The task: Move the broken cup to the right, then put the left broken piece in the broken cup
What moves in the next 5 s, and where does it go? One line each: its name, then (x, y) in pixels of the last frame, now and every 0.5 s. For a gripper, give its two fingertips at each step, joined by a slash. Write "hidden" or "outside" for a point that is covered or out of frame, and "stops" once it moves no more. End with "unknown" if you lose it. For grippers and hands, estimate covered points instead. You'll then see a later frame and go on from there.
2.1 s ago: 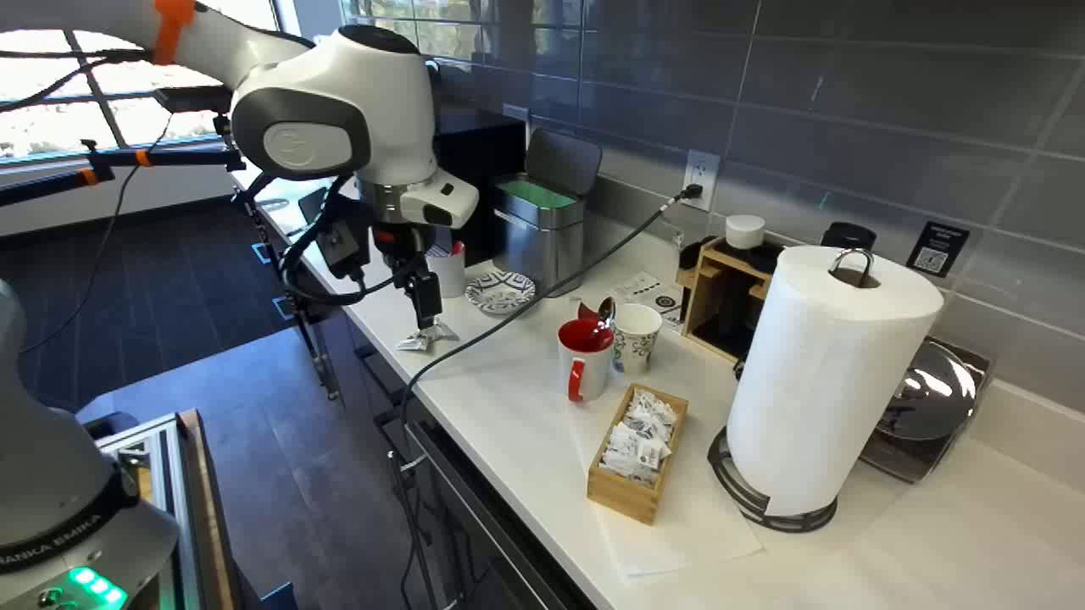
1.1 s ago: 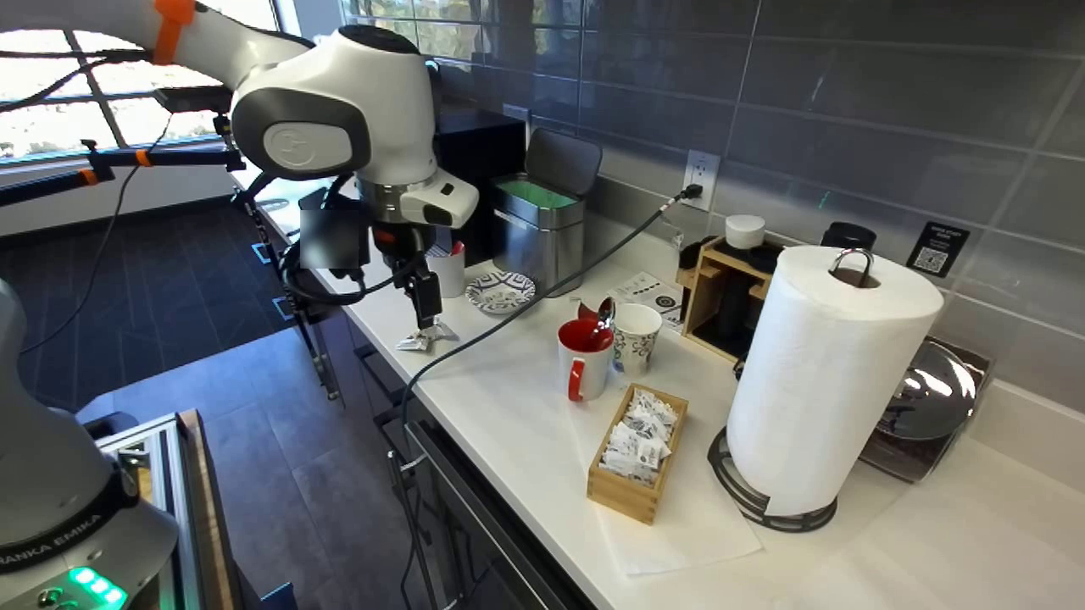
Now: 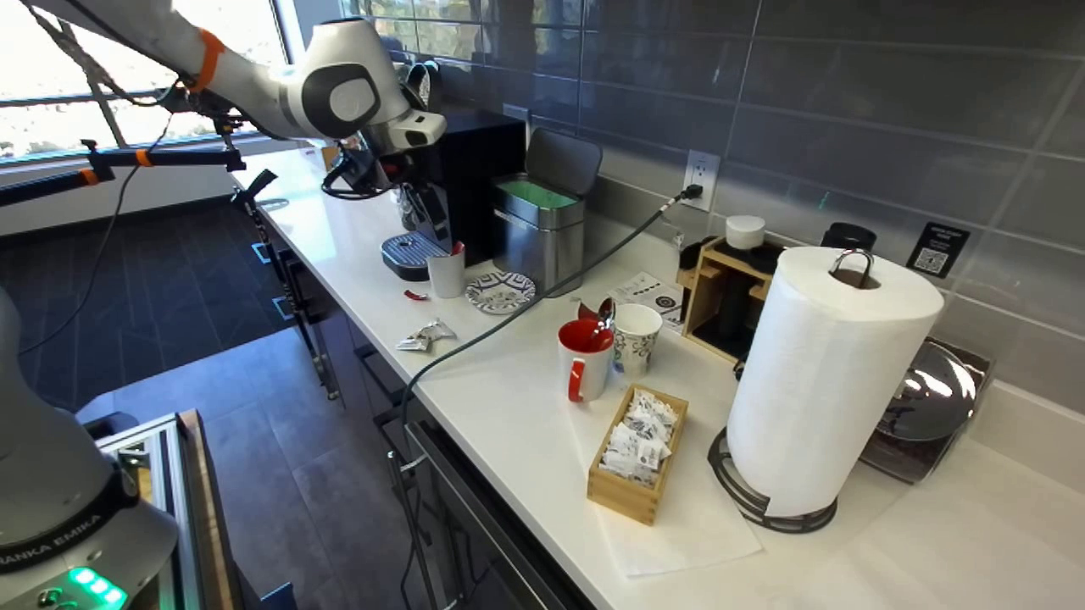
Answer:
broken white cup: (446, 271) (446, 271) (446, 271) (446, 271) (446, 271) (446, 271) (444, 271) (446, 262) (453, 250) (473, 243) (498, 264)
gripper: (443, 237)/(425, 222) (453, 262)/(433, 248) (452, 258)/(432, 245) (463, 263)/(441, 250) (464, 261)/(439, 250) (464, 267)/(440, 257) (460, 270)/(452, 266) (458, 269)/(456, 267) (465, 248)/(461, 247) (488, 236)/(485, 234) (513, 271)/(511, 268)

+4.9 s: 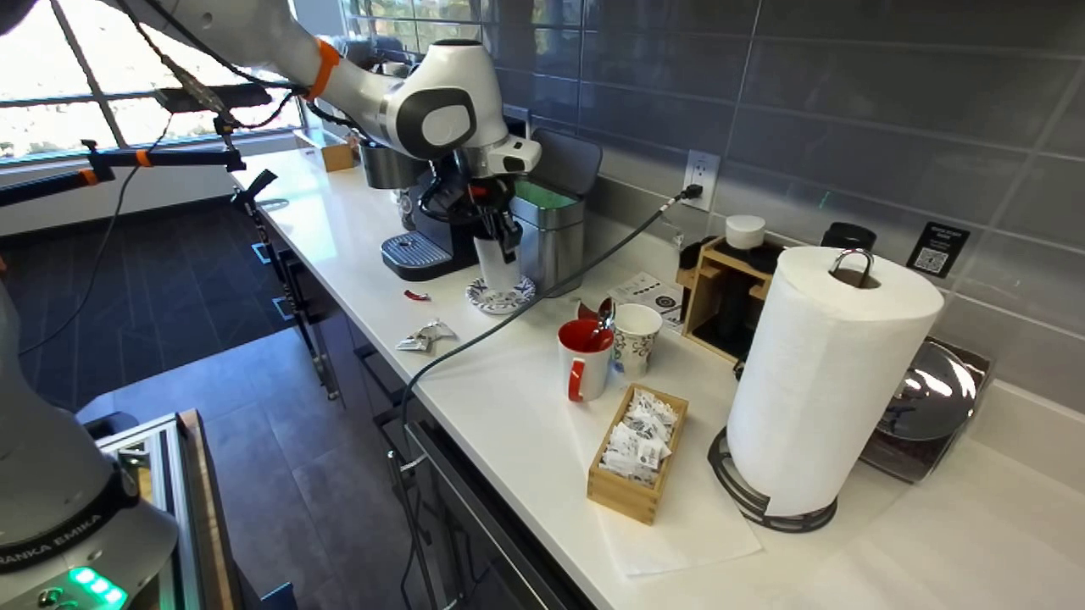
broken white cup: (497, 261) (502, 274) (507, 286) (513, 302) (518, 305) stops
gripper: (510, 260)/(508, 258) (514, 285)/(512, 282) (512, 292)/(511, 289) (515, 305)/(514, 302) (518, 307)/(518, 304) (520, 309)/(520, 306) (520, 314)/(520, 311) (524, 311)/(524, 295) (505, 281)/(499, 257) (452, 258)/(434, 238) (425, 284)/(421, 261)

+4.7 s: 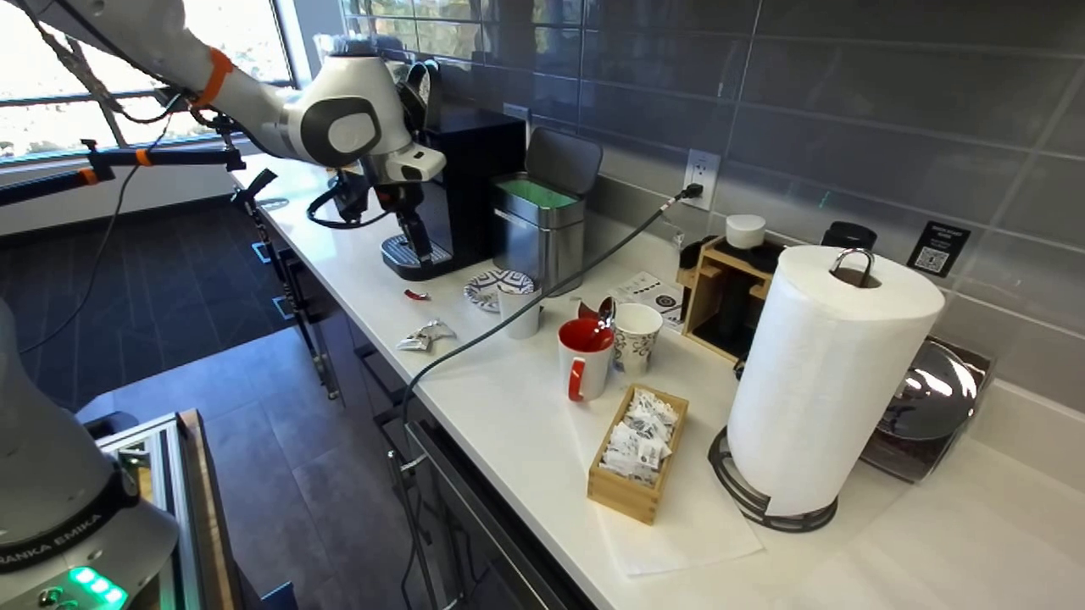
red and white cup shard: (417, 297) (417, 297) (417, 297) (417, 297) (417, 297) (418, 296) (420, 295) (426, 280) (459, 257) (508, 255) (516, 263)
gripper: (429, 269)/(416, 248) (427, 285)/(425, 261) (426, 297)/(434, 274) (398, 294)/(414, 274) (401, 296)/(415, 275) (409, 298)/(417, 285) (419, 298)/(423, 292) (425, 287)/(428, 283) (445, 256)/(448, 251) (511, 260)/(514, 254) (518, 267)/(521, 263)

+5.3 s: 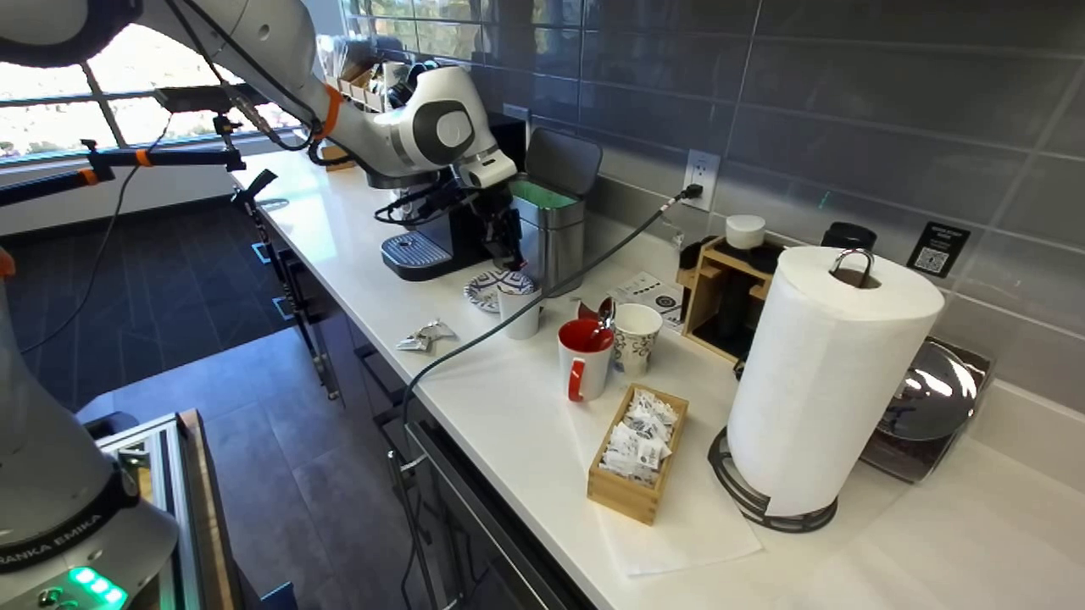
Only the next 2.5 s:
red and white cup shard: (515, 266) (519, 275) (527, 288) hidden hidden hidden
gripper: (517, 270)/(520, 266) (521, 280)/(523, 276) (527, 292)/(530, 288) (526, 302)/(529, 298) (518, 302)/(526, 289) (512, 274)/(524, 252)

